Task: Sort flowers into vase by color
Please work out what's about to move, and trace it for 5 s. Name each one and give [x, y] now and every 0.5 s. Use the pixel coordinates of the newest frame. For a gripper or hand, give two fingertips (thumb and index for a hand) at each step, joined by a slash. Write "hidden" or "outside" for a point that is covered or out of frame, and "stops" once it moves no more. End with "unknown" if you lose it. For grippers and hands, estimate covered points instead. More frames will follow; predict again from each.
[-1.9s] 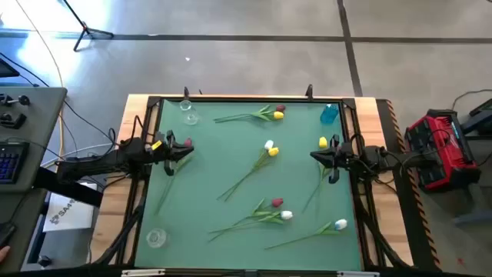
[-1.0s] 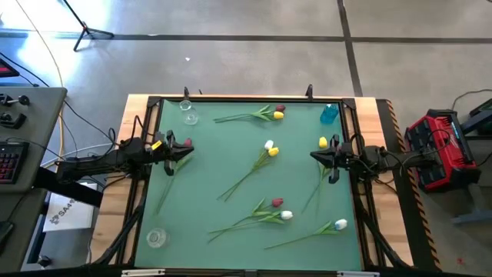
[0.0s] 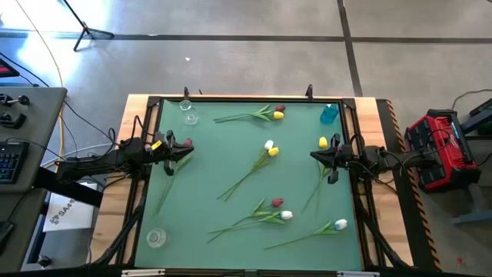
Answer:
hand on the left: outside outside outside outside outside outside [211, 270]/[214, 259] [208, 267]/[216, 254] [204, 264]/[217, 251] [197, 264]/[214, 254] [196, 262]/[213, 254]
robot's left gripper: [194, 148]/[194, 148] [193, 145]/[193, 145] [198, 144]/[199, 146] [206, 140]/[207, 143] [219, 131]/[224, 137] [231, 113]/[236, 120] [242, 109]/[246, 116] [243, 106]/[246, 113] [245, 106]/[247, 113] [246, 108]/[248, 114] [243, 110]/[245, 116]
robot's right gripper: [310, 154]/[310, 154] [314, 141]/[314, 141] [311, 141]/[312, 138] [308, 136]/[312, 133] [304, 140]/[307, 136] [300, 145]/[303, 141] [297, 149]/[300, 146] [295, 148]/[298, 145] stops

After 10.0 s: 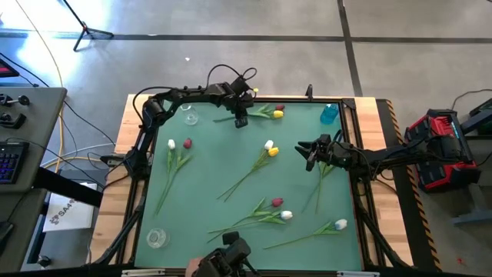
yellow tulip: [254, 115] [255, 107] [260, 92] [249, 92] [228, 75] [194, 69] [176, 73] [174, 73] [179, 75] [182, 79] [183, 83]
robot's left gripper: [246, 115]/[246, 115] [248, 106]/[248, 106] [255, 94]/[255, 94] [244, 95]/[244, 95] [224, 81]/[224, 81] [194, 78]/[194, 78] [175, 80]/[175, 80] [172, 79]/[172, 79] [180, 83]/[180, 83] [179, 85]/[186, 87] [179, 88]/[186, 92]

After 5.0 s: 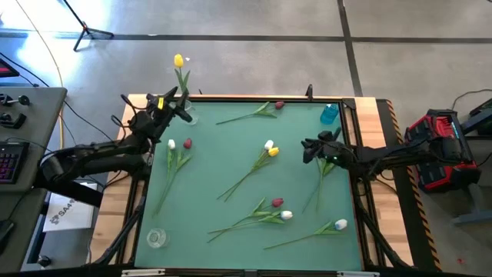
yellow tulip: [321, 170] [321, 170] [320, 170] [318, 167] [317, 164] [289, 151] [277, 138] [273, 142] [272, 146] stops
tulip with leafy green stem: [323, 176] [323, 176] [323, 176] [324, 175] [325, 174] [322, 164] [310, 158] stops
robot's left gripper: [179, 88]/[186, 92] [188, 104]/[194, 110] [202, 126]/[206, 134] [205, 131]/[208, 139] [205, 131]/[208, 139] [210, 134]/[213, 141] [225, 136]/[227, 144] [251, 142]/[252, 152] [269, 143]/[269, 157] [274, 145]/[274, 155] [274, 151]/[274, 154]
robot's right gripper: [302, 141]/[305, 140] [318, 145]/[322, 144] [322, 148]/[330, 147] [321, 152]/[327, 150] [316, 147]/[316, 147] [277, 130]/[277, 130] [269, 124]/[269, 124] [268, 131]/[268, 131] [268, 136]/[268, 136] stops

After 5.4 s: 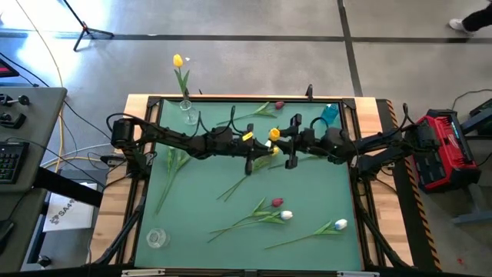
yellow tulip: [270, 145] [261, 135] [225, 109] [193, 89] [175, 81] [175, 82] [181, 86] [186, 90] stops
robot's left gripper: [273, 151]/[273, 151] [261, 134]/[261, 134] [222, 111]/[222, 111] [194, 91]/[194, 91] [176, 83]/[176, 83] [173, 86]/[174, 87] [175, 89]/[182, 92] [171, 88]/[180, 92] [192, 115]/[197, 123] [209, 146]/[212, 155] [226, 163]/[228, 172]
robot's right gripper: [268, 138]/[269, 132] [273, 135]/[277, 126] [282, 137]/[287, 130] [281, 137]/[286, 131] [282, 135]/[289, 129] [283, 135]/[289, 129] [283, 133]/[290, 128] [278, 143]/[283, 138] [271, 167]/[273, 160] [267, 168]/[270, 163] [262, 156]/[267, 153]

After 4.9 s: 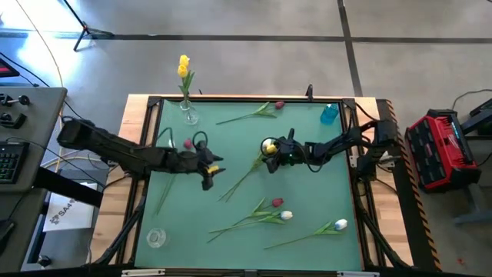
yellow tulip: [251, 169] [252, 167] [252, 165] [252, 164] [253, 164] [252, 160] [246, 144] [241, 127] [245, 132] [249, 139] [251, 142]
robot's left gripper: [223, 160]/[225, 169] [235, 167]/[237, 176] [245, 166]/[248, 173] [248, 164]/[251, 169] [250, 166]/[251, 168] [251, 163]/[251, 163] [242, 145]/[242, 145] [226, 130]/[226, 130] [237, 138]/[237, 138] [241, 147]/[241, 147] [245, 151]/[245, 151]
robot's right gripper: [262, 160]/[267, 156] [259, 154]/[264, 149] [261, 157]/[266, 152] [261, 157]/[265, 152] [261, 157]/[265, 152] [260, 158]/[264, 153] [261, 161]/[263, 154] [269, 147]/[273, 140] [264, 148]/[266, 140] [256, 146]/[257, 138] [250, 149]/[250, 141]

